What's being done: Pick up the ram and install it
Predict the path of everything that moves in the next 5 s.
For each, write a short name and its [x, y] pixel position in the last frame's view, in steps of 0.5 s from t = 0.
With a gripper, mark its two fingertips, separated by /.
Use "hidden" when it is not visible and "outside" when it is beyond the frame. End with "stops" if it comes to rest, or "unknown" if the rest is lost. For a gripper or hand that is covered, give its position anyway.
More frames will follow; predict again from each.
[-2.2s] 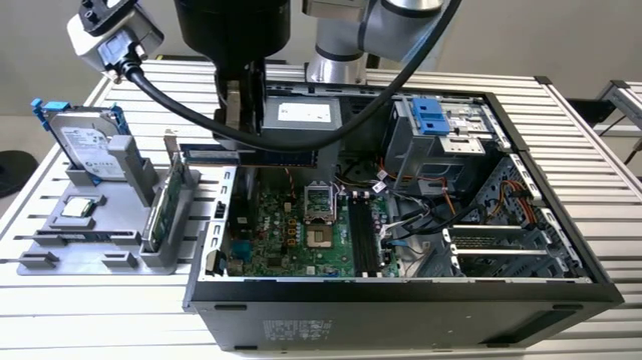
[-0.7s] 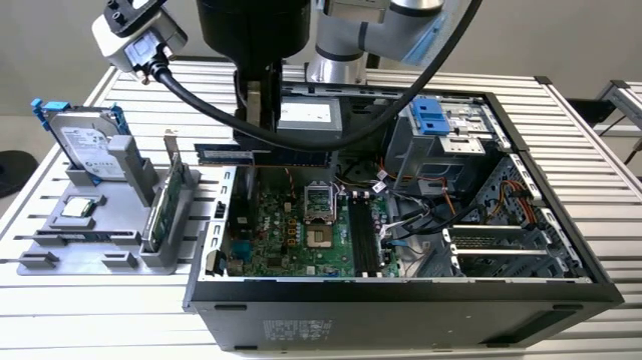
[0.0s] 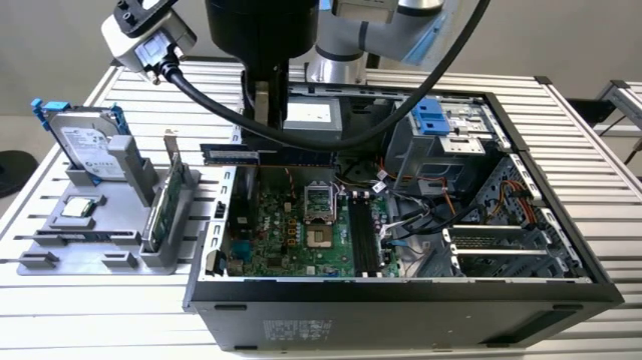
RAM stick: [269, 156] [273, 156] [276, 156] [281, 156] [285, 156] [289, 156] [294, 156] [298, 156] [303, 156] [308, 156] [312, 156]
gripper: [273, 161]/[273, 161] [277, 161]/[277, 161] [281, 161]/[281, 161] [285, 161]/[285, 161] [290, 161]/[290, 161] [294, 161]/[294, 161] [298, 161]/[298, 161] [302, 161]/[302, 161] [306, 161]/[306, 161] [310, 161]/[310, 161] [314, 161]/[314, 161]

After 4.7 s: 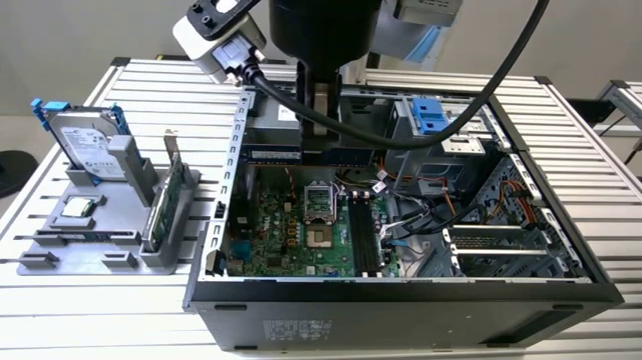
RAM stick: [310, 156] [314, 156] [318, 156] [322, 156] [325, 156] [329, 157] [334, 157] [339, 157] [344, 157] [350, 157] [354, 157]
gripper: [312, 161]/[312, 161] [316, 161]/[316, 161] [320, 161]/[320, 161] [324, 161]/[324, 161] [328, 161]/[328, 161] [332, 161]/[332, 161] [336, 161]/[336, 161] [340, 161]/[340, 161] [346, 161]/[346, 161] [351, 161]/[351, 161] [355, 161]/[355, 161]

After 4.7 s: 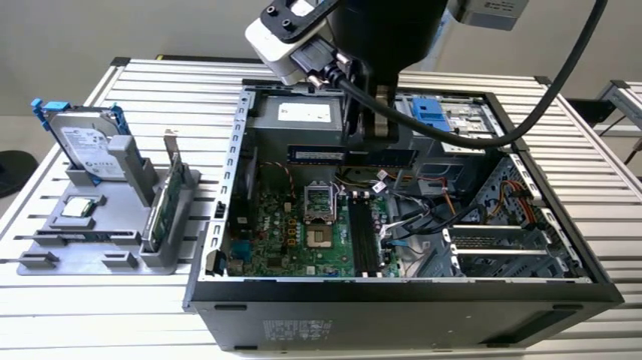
RAM stick: [352, 157] [356, 157] [360, 157] [366, 157] [371, 157] [376, 157] [381, 157] [387, 157] [392, 157] [396, 157] [401, 157]
gripper: [352, 161]/[352, 161] [357, 161]/[357, 161] [362, 161]/[362, 161] [367, 161]/[367, 161] [372, 161]/[372, 161] [377, 161]/[377, 161] [382, 161]/[382, 161] [387, 161]/[387, 161] [392, 161]/[392, 161] [397, 161]/[397, 161] [401, 161]/[401, 161]

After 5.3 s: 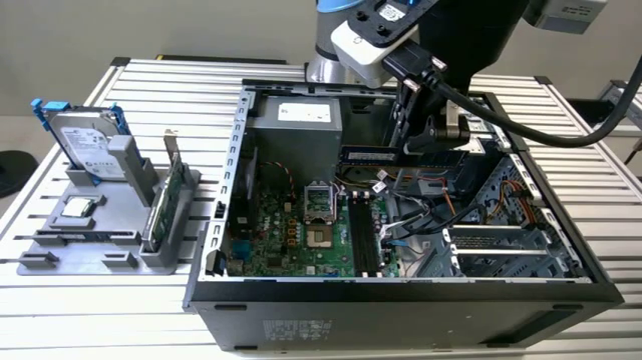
RAM stick: [403, 157] [403, 156] [402, 154] [401, 152] [400, 149] [399, 147] [399, 145] [398, 142] [398, 140] [397, 137] [397, 135]
gripper: [402, 161]/[402, 161] [402, 160]/[402, 160] [401, 157]/[401, 157] [400, 155]/[400, 155] [400, 152]/[400, 152] [399, 150]/[399, 150] [398, 148]/[398, 148] [398, 147]/[398, 147] [397, 145]/[397, 145] [397, 143]/[397, 143] [395, 139]/[395, 139]

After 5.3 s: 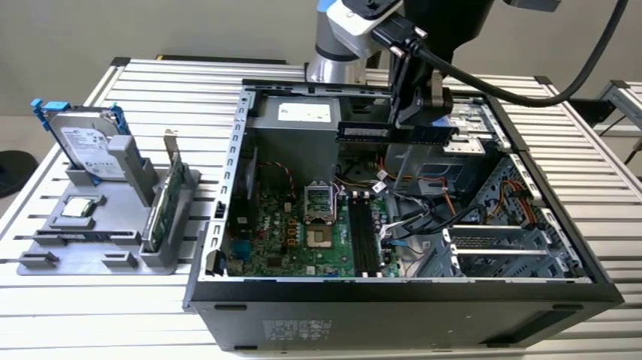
RAM stick: [396, 133] [395, 130] [395, 128] [393, 126] [392, 123] [391, 120] [391, 119] [391, 117] stops
gripper: [395, 136]/[395, 136] [394, 134]/[394, 134] [393, 131]/[393, 131] [392, 129]/[392, 129] [391, 126]/[391, 126] [391, 124]/[391, 124] [390, 122]/[390, 122] [390, 121]/[390, 121] stops

